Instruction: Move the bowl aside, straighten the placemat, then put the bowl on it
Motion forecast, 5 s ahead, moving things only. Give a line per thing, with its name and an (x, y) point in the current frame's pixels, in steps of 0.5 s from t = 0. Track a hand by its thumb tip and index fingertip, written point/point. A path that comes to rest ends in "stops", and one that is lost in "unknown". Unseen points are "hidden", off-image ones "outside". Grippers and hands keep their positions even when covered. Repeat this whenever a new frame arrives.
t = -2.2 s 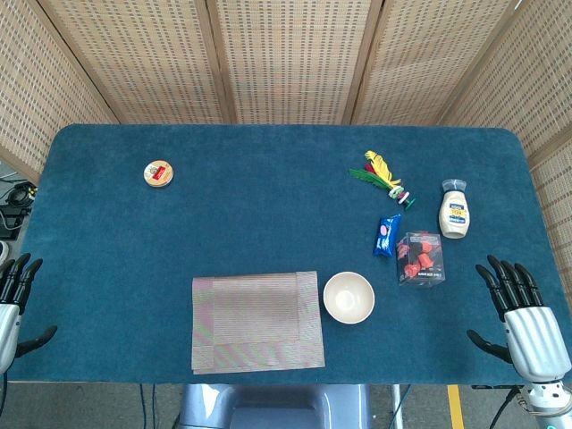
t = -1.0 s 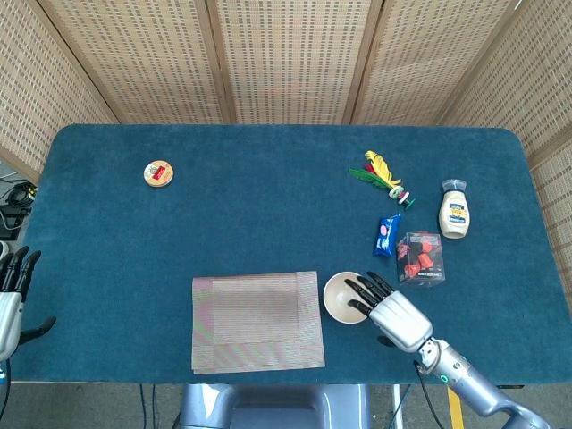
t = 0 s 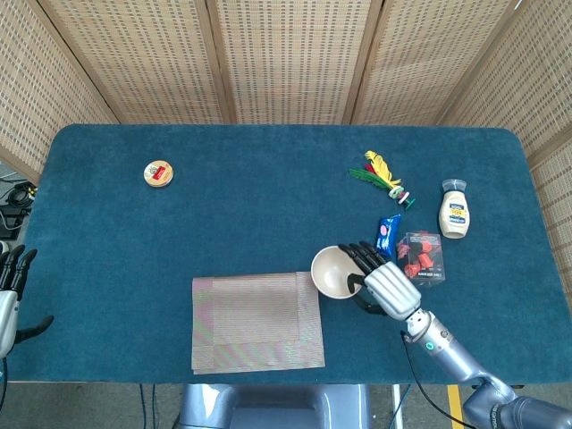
cream bowl: (337, 273) (350, 213) (348, 194) (348, 196) (350, 200) stops
left robot hand: (52, 316)/(36, 250) (50, 314)/(31, 247) (43, 309)/(22, 244) (57, 310)/(42, 245) (78, 313)/(70, 248) (142, 347)/(157, 308) (174, 369)/(196, 346) (186, 373)/(210, 355) (191, 372)/(214, 354) stops
right robot hand: (355, 297)/(352, 291) (363, 237)/(361, 231) (358, 215)/(356, 209) (380, 227)/(375, 197) (410, 245)/(400, 184) (452, 288)/(458, 225) (465, 300)/(477, 236) (469, 298)/(483, 234) stops

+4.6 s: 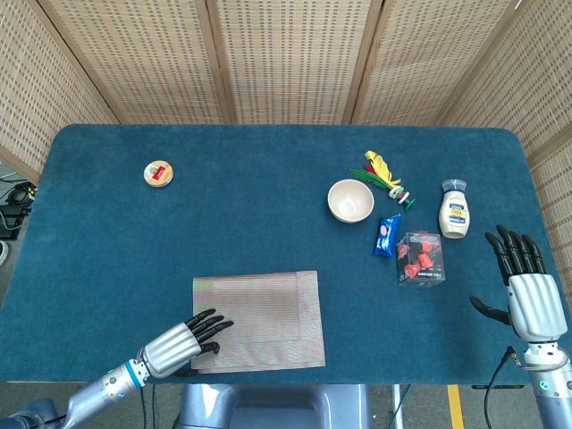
brown woven placemat: (257, 322) (257, 322) (257, 322) (258, 321) (258, 320) (259, 319) (258, 318) (255, 302) (237, 254) (225, 245) (217, 240)
left robot hand: (197, 371)/(216, 352) (194, 372)/(214, 356) (196, 372)/(215, 355) (199, 371)/(216, 353) (203, 364)/(217, 350) (206, 355)/(216, 348) (208, 344)/(214, 340) (210, 281)/(214, 274) (173, 186)/(173, 177) (157, 196)/(140, 157) (123, 221)/(96, 161)
right robot hand: (471, 298)/(486, 233) (470, 298)/(486, 233) (471, 298)/(487, 233) (471, 298)/(487, 233) (470, 298)/(487, 233) (470, 298)/(487, 233) (469, 298)/(487, 233) (468, 298)/(484, 234) (467, 298)/(483, 234) (465, 298)/(479, 235) (462, 300)/(472, 237)

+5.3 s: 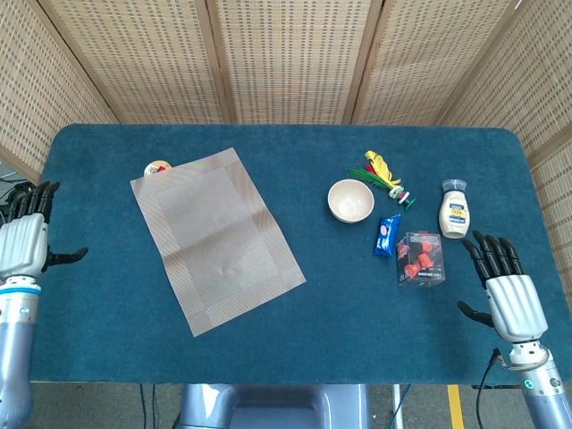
brown woven placemat: (217, 240) (217, 240) (217, 240) (217, 240) (217, 240) (215, 238) (211, 236) (213, 240) (222, 253) (260, 290) (285, 285)
left robot hand: (87, 249)/(59, 183) (72, 292)/(54, 224) (72, 287)/(56, 220) (71, 288)/(54, 221) (72, 287)/(55, 220) (73, 287)/(55, 220) (74, 287)/(57, 220) (75, 288)/(59, 221) (78, 290)/(63, 223) (85, 298)/(72, 230) (84, 299)/(70, 232)
right robot hand: (459, 303)/(463, 240) (397, 292)/(369, 238) (321, 289)/(280, 246) (311, 289)/(270, 251) (298, 283)/(260, 253) (291, 279)/(255, 250) (284, 275)/(260, 254) (281, 278)/(267, 267) (286, 293)/(279, 287) (330, 331)/(322, 324) (365, 300)/(358, 295)

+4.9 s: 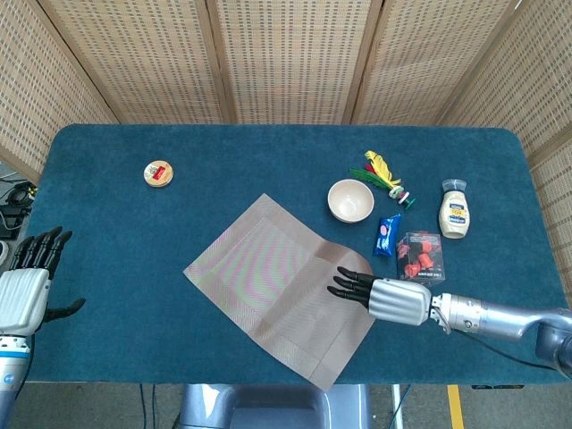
left robot hand: (84, 299)/(71, 232) (85, 298)/(73, 230) (103, 300)/(101, 235) (142, 301)/(156, 247) (172, 298)/(192, 268) (180, 293)/(199, 270) (186, 292)/(204, 270) (190, 291)/(209, 271) (195, 291)/(207, 281) (201, 296)/(208, 291) (199, 319)/(204, 316)
right robot hand: (368, 308)/(361, 303) (361, 275)/(349, 265) (400, 273)/(368, 235) (462, 291)/(470, 227) (459, 300)/(472, 236) stops

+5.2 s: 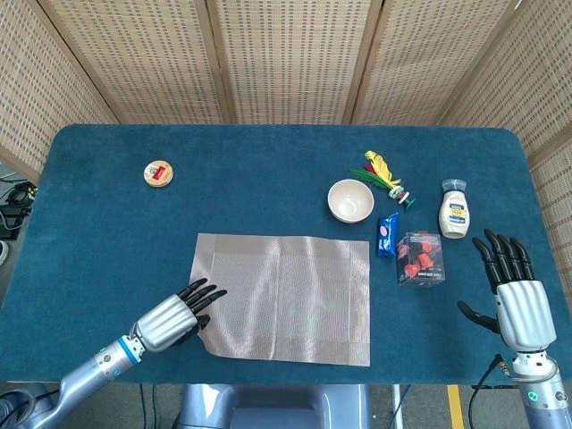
cream bowl: (350, 200) (350, 200) (350, 200) (350, 200) (350, 200) (350, 200) (350, 200) (350, 200) (343, 201) (328, 223) (302, 262)
left robot hand: (198, 330)/(202, 328) (198, 345)/(203, 343) (187, 346)/(204, 325) (145, 326)/(163, 268) (94, 302)/(87, 236) (74, 297)/(58, 231) (66, 293)/(47, 226) (64, 290)/(44, 223) (67, 289)/(47, 223) (70, 291)/(49, 224) (70, 292)/(50, 225)
right robot hand: (458, 302)/(473, 239) (458, 302)/(473, 239) (458, 302)/(473, 239) (460, 302)/(475, 238) (459, 300)/(471, 236) (427, 279)/(428, 221) (378, 248)/(362, 198) (365, 242)/(355, 210) (356, 227)/(352, 217) (344, 246)/(341, 241) (321, 284)/(316, 278)

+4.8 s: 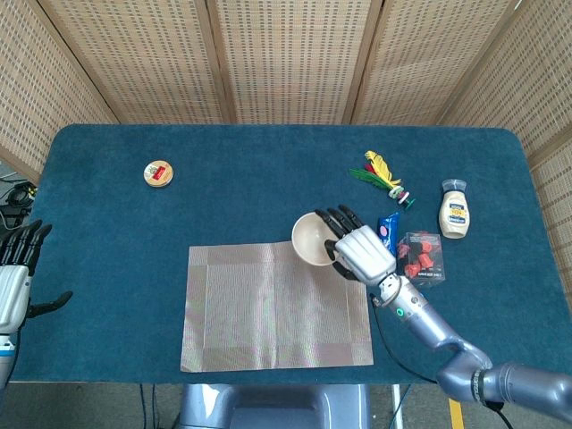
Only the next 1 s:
cream bowl: (317, 239) (279, 296) (277, 290)
right robot hand: (335, 264)/(333, 258) (299, 315)/(292, 307) (302, 315)/(271, 290)

